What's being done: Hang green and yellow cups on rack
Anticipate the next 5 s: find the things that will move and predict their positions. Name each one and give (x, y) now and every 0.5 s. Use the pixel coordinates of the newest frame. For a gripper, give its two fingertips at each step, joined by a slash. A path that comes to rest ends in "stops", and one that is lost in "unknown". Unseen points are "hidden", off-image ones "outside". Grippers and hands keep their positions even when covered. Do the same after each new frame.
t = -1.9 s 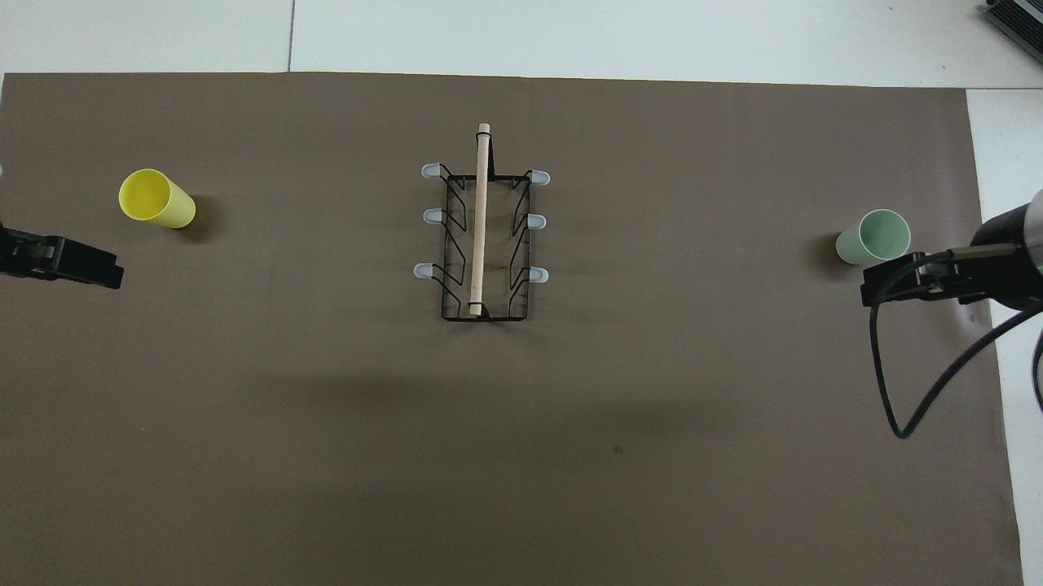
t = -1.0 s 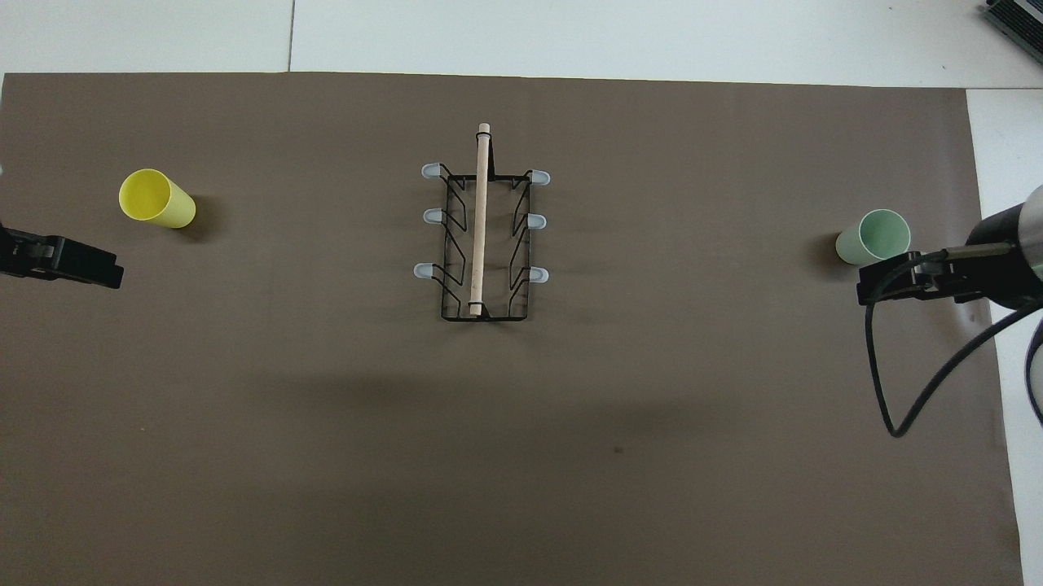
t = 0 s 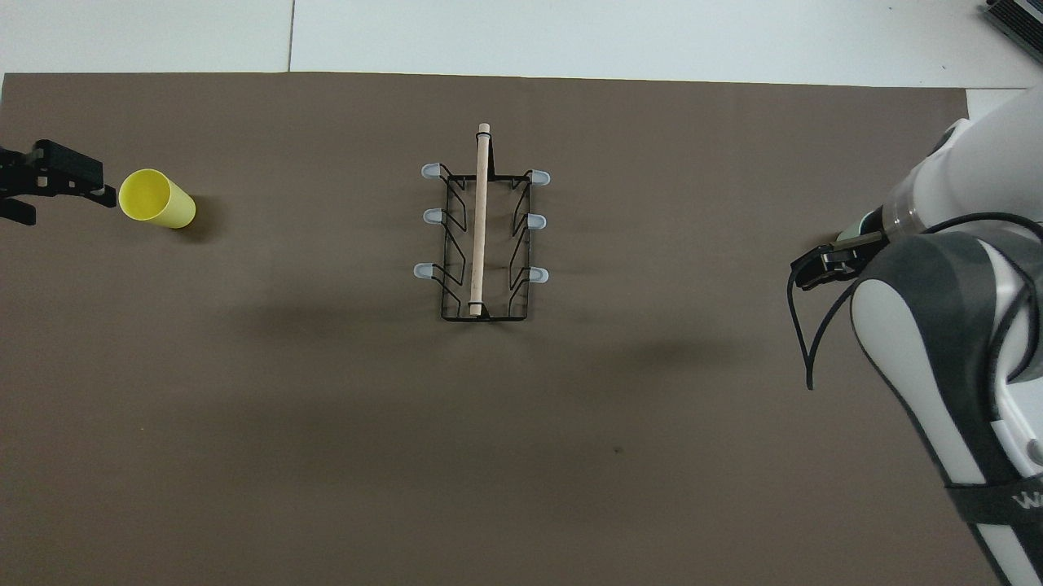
yellow cup: (156, 199) (156, 199) (156, 199) (156, 199) (156, 199) (156, 199) (160, 197) (158, 194) (139, 179) (115, 167) (106, 172)
robot's left gripper: (107, 197)/(31, 215) (112, 178)/(61, 230) (108, 160)/(93, 221) (104, 166)/(112, 221) (120, 188)/(136, 234) (137, 198)/(164, 239) (157, 186)/(190, 223) (174, 186)/(199, 217) (132, 145)/(161, 182) (118, 127)/(144, 174) (113, 131)/(127, 186)
robot's right gripper: (885, 267)/(809, 280) (919, 245)/(855, 290) (896, 235)/(854, 292) (901, 225)/(900, 292) (846, 227)/(860, 286) (820, 214)/(846, 266) (866, 210)/(887, 264) (867, 216)/(885, 270) (877, 212)/(897, 264) (881, 216)/(896, 254) (866, 230)/(868, 272)

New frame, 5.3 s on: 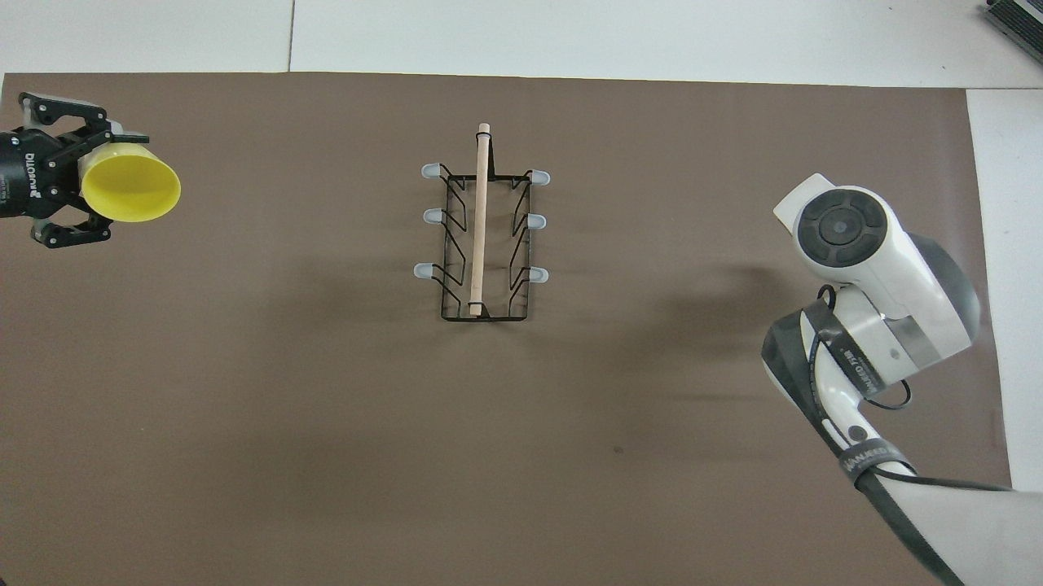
yellow cup: (127, 181) (212, 203) (300, 216) (349, 218) (363, 223) (393, 231) (402, 224) (409, 218) (423, 250) (429, 270) (432, 277)
pale green cup: hidden (808, 273) (801, 269) (795, 256) (767, 258) (666, 252) (598, 266) (578, 270) (550, 254) (539, 252) (533, 256)
robot's left gripper: (143, 138)/(143, 194) (236, 162)/(211, 208) (321, 171)/(290, 206) (368, 186)/(329, 208) (394, 196)/(355, 212) (415, 203)/(378, 218) (424, 192)/(387, 208) (430, 190)/(393, 205) (443, 219)/(405, 233) (446, 242)/(407, 255) (455, 256)/(397, 275)
robot's right gripper: (861, 237)/(856, 280) (820, 255)/(808, 301) (811, 252)/(794, 300) (792, 239)/(777, 287) (743, 228)/(722, 280) (654, 230)/(628, 278) (586, 248)/(559, 290) (577, 249)/(548, 288) (552, 235)/(523, 272) (548, 230)/(519, 265) (537, 236)/(508, 270)

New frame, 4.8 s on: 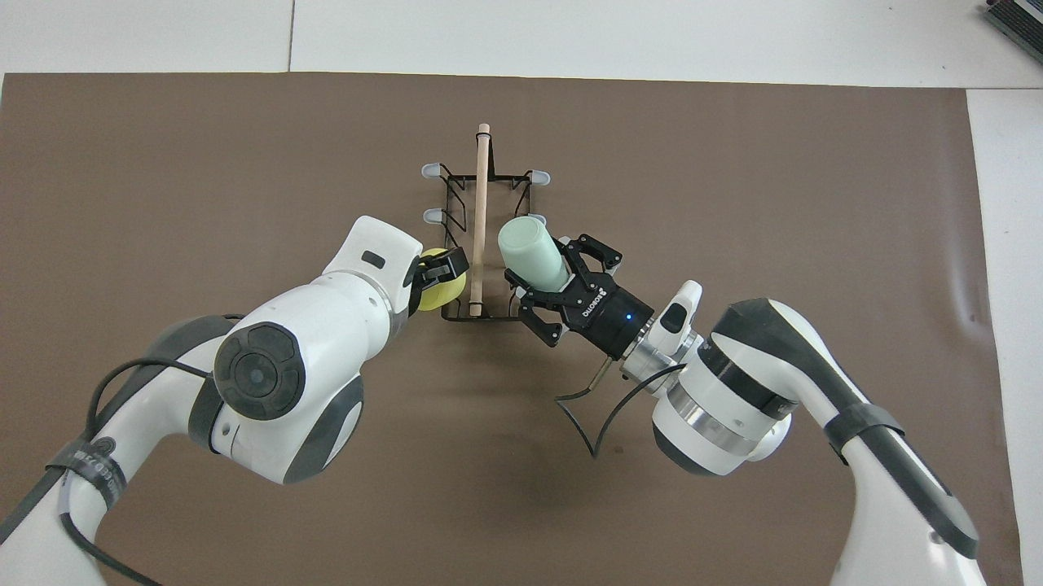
pale green cup: (533, 256) (534, 256) (528, 270) (528, 275) (539, 272) (539, 272) (533, 280) stops
robot's left gripper: (451, 253)/(403, 269) (444, 251)/(380, 270) (325, 234)/(253, 239) (199, 217)/(116, 211) (127, 238)/(38, 224) (113, 263)/(22, 249) (108, 265)/(17, 251) (108, 266)/(16, 251) (117, 266)/(29, 253) stops
robot's right gripper: (537, 236)/(507, 271) (539, 237)/(509, 271) (531, 255)/(501, 287) (531, 256)/(504, 291) (541, 253)/(514, 286) (549, 250)/(513, 294) (556, 253)/(518, 298) (563, 268)/(527, 312) (598, 257)/(564, 304) (656, 228)/(626, 283) (730, 205)/(714, 266)

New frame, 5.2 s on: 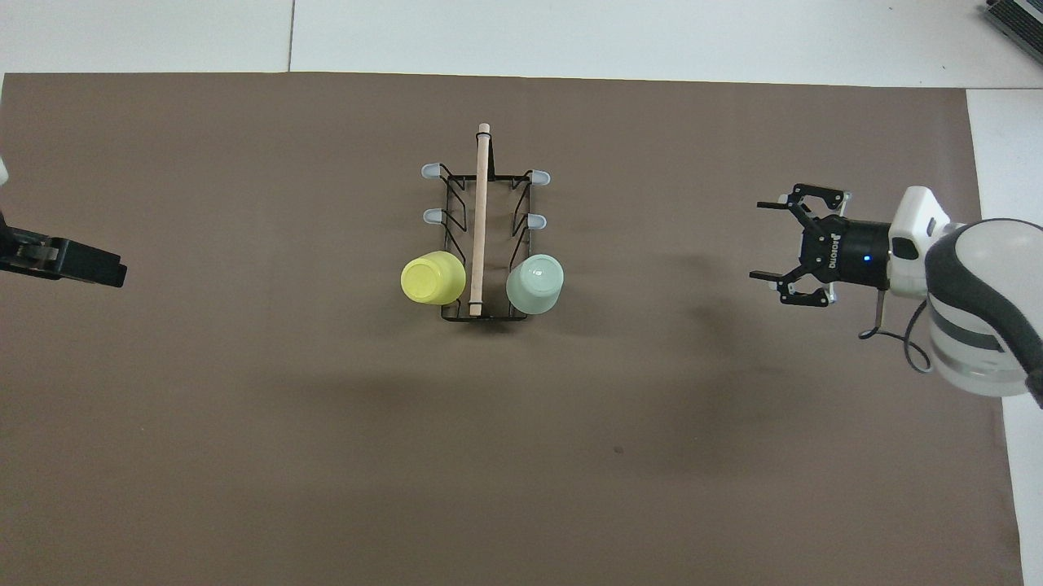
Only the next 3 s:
robot's right gripper: (758, 207)/(750, 270) (861, 212)/(854, 283) (906, 240)/(865, 291) (884, 271)/(822, 297) (906, 278)/(840, 299) (932, 271)/(858, 285) (932, 266)/(854, 275)

